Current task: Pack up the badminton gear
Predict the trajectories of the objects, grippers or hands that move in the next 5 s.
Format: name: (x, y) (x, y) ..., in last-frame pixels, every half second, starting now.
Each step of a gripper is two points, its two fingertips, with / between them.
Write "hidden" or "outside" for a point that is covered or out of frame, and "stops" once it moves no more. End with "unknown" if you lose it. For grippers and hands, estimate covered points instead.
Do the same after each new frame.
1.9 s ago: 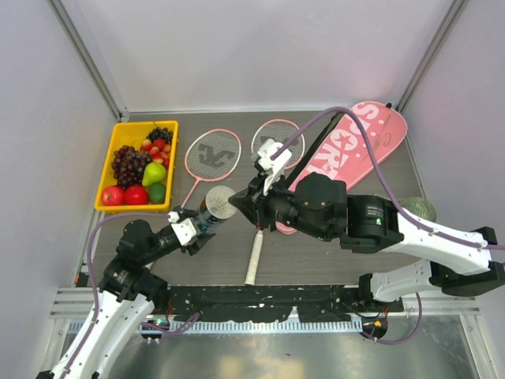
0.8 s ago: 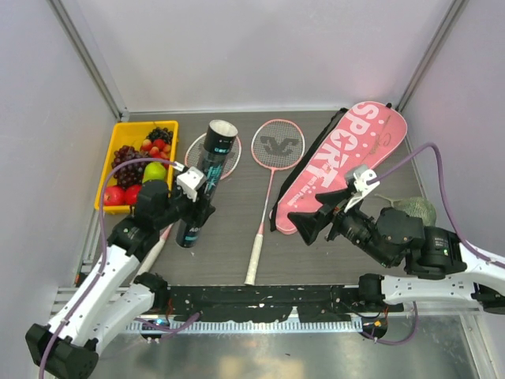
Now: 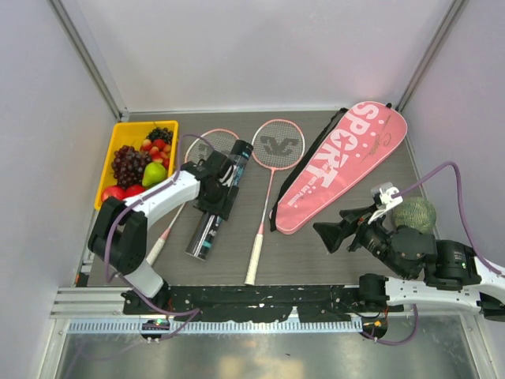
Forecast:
black shuttlecock tube: (219, 200) (221, 209) (222, 215) stops
pink racket bag: (342, 162) (342, 162) (342, 162) (342, 162) (342, 162) (343, 162) (345, 165) (347, 172) (349, 178) stops
robot's left gripper: (209, 213)/(226, 218) (210, 221)/(228, 226) (207, 223)/(232, 230) (206, 187)/(232, 196) (184, 198)/(211, 211) (188, 198)/(213, 211) (184, 197)/(211, 208) (219, 203)/(243, 212) (208, 190)/(235, 202) (185, 192)/(213, 206) (174, 203)/(201, 217)
robot's right gripper: (313, 224)/(338, 211) (314, 222)/(339, 212) (317, 222)/(342, 212) (312, 209)/(343, 207) (287, 195)/(307, 195) (276, 194)/(293, 194) (289, 193)/(290, 193) (308, 197)/(309, 197) (315, 211)/(331, 211) (294, 198)/(306, 198) (296, 210)/(308, 210)

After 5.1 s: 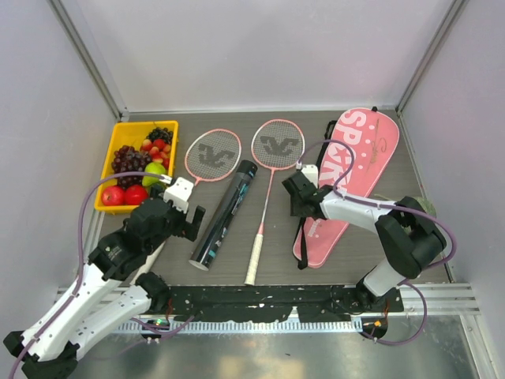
pink racket bag: (349, 178) (349, 178) (344, 178) (334, 180) (324, 181) (317, 183) (318, 183) (319, 182) (320, 182) (313, 187) (317, 187)
robot's left gripper: (174, 203)/(202, 217) (175, 203)/(202, 217) (174, 203)/(202, 217) (184, 206)/(210, 221) (222, 213)/(240, 223) (256, 221)/(275, 225) (280, 230)/(297, 229) (308, 225)/(308, 225) (316, 209)/(316, 209) (303, 215)/(304, 216) (304, 218)/(305, 218)
robot's right gripper: (298, 210)/(310, 210) (302, 210)/(316, 210) (309, 211)/(314, 211) (309, 216)/(310, 216) (301, 206)/(302, 206) (309, 205)/(310, 205) (311, 206)/(311, 206) (314, 210)/(315, 210) (323, 205)/(333, 206) (327, 180)/(349, 183) (329, 165)/(350, 169)

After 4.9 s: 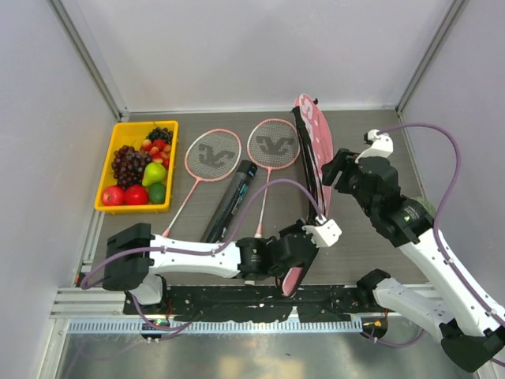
pink racket bag: (312, 190) (335, 174) (337, 190) (339, 206) (339, 212) (332, 209) (325, 206) (323, 206) (322, 205) (326, 203) (337, 196)
robot's left gripper: (305, 220)/(305, 221) (305, 210)/(305, 211) (302, 210)/(302, 210) (300, 211)/(300, 212) (293, 209)/(293, 209) (279, 200)/(280, 200) (281, 206)/(281, 207) (277, 206)/(277, 206) (278, 207)/(279, 207) (279, 206)/(279, 206) (272, 204)/(289, 210)
robot's right gripper: (324, 167)/(346, 171) (326, 164)/(346, 167) (333, 177)/(353, 181) (340, 172)/(359, 176) (347, 180)/(367, 186) (335, 204)/(354, 209) (330, 215)/(348, 223) (334, 210)/(351, 219) (329, 217)/(347, 227) (334, 217)/(334, 217) (343, 201)/(344, 201)

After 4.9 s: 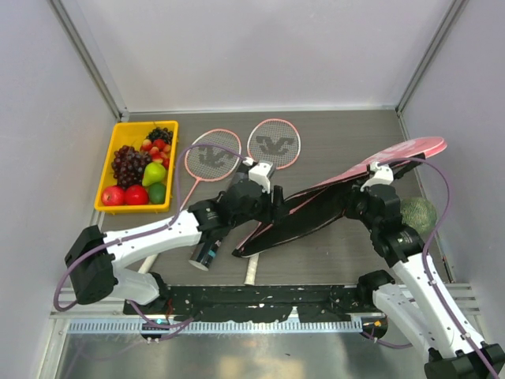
pink racket bag: (336, 197) (341, 185) (346, 185) (344, 193) (341, 198) (340, 198) (339, 202) (333, 210) (327, 205) (329, 200) (338, 201)
pink badminton racket: (267, 183) (267, 183) (267, 183) (267, 183) (267, 183) (267, 183) (273, 184) (287, 183) (293, 184) (291, 177) (293, 182)
robot's left gripper: (273, 204)/(288, 209) (253, 185)/(274, 194) (245, 191)/(265, 198) (249, 211)/(263, 215) (251, 228)/(265, 234) (251, 242)/(262, 248) (254, 243)/(261, 247) (263, 233)/(269, 234) (264, 237)/(270, 237) (253, 221)/(258, 220) (248, 215)/(252, 214)
robot's right gripper: (342, 198)/(343, 198) (348, 183)/(349, 183) (354, 184)/(355, 184) (355, 187)/(356, 187) (350, 191)/(351, 191) (350, 190)/(351, 190) (349, 191)/(351, 191) (343, 201)/(344, 201) (339, 198)/(340, 198) (342, 187)/(343, 187) (361, 186)/(362, 186)

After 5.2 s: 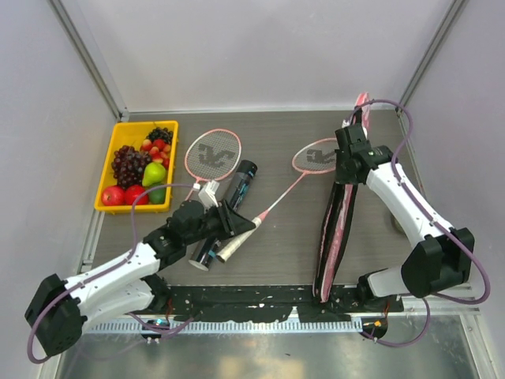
pink racket bag: (342, 201) (334, 199) (342, 208) (340, 209) (338, 210) (339, 209) (343, 207) (344, 206) (343, 207) (336, 213) (335, 215)
pink badminton racket: (294, 185) (289, 186) (290, 186) (279, 181) (278, 184) (278, 184) (278, 184) (279, 184) (282, 185) (291, 189) (293, 190)
robot's left gripper: (250, 225)/(254, 224) (256, 239)/(260, 238) (258, 235)/(264, 236) (247, 239)/(254, 242) (244, 235)/(259, 242) (244, 238)/(257, 245) (259, 222)/(268, 227) (256, 222)/(263, 226) (263, 224)/(263, 224) (269, 223)/(270, 224) (272, 225)/(272, 225)
robot's right gripper: (344, 181)/(345, 181) (318, 183)/(319, 183) (333, 192)/(334, 192) (339, 191)/(340, 191) (345, 190)/(346, 190) (350, 190)/(351, 190) (354, 190)/(356, 190) (356, 190)/(357, 190) (356, 191)/(357, 191) (346, 197)/(347, 197) (347, 197)/(348, 197)

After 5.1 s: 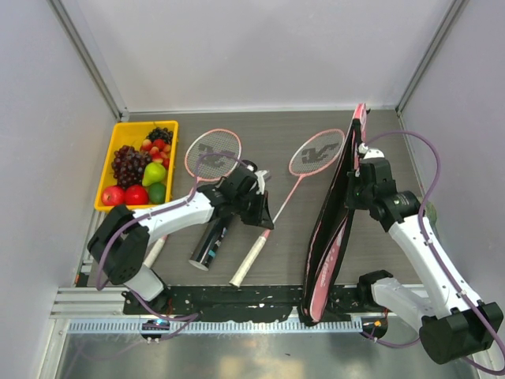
pink racket bag: (335, 216) (335, 217) (334, 213) (330, 207) (327, 202) (324, 197) (323, 195) (322, 195) (322, 193) stops
pink badminton racket: (294, 190) (291, 188) (286, 187) (281, 184) (282, 185) (285, 190) (279, 201) (284, 209) (288, 218) (294, 219) (304, 211)
robot's left gripper: (271, 226)/(272, 226) (270, 217)/(270, 216) (267, 208)/(268, 208) (266, 206)/(266, 206) (263, 209)/(263, 209) (265, 222)/(265, 222) (263, 233)/(263, 233) (270, 246)/(270, 245) (271, 246)/(271, 245) (280, 244)/(280, 244) (302, 224)/(303, 224)
robot's right gripper: (347, 197)/(348, 198) (346, 198)/(347, 199) (344, 195)/(345, 195) (338, 190)/(339, 190) (330, 182)/(331, 182) (330, 179)/(330, 179) (329, 177)/(330, 178) (329, 177)/(330, 177) (329, 177)/(330, 177) (325, 175)/(325, 175) (319, 179)/(320, 179)

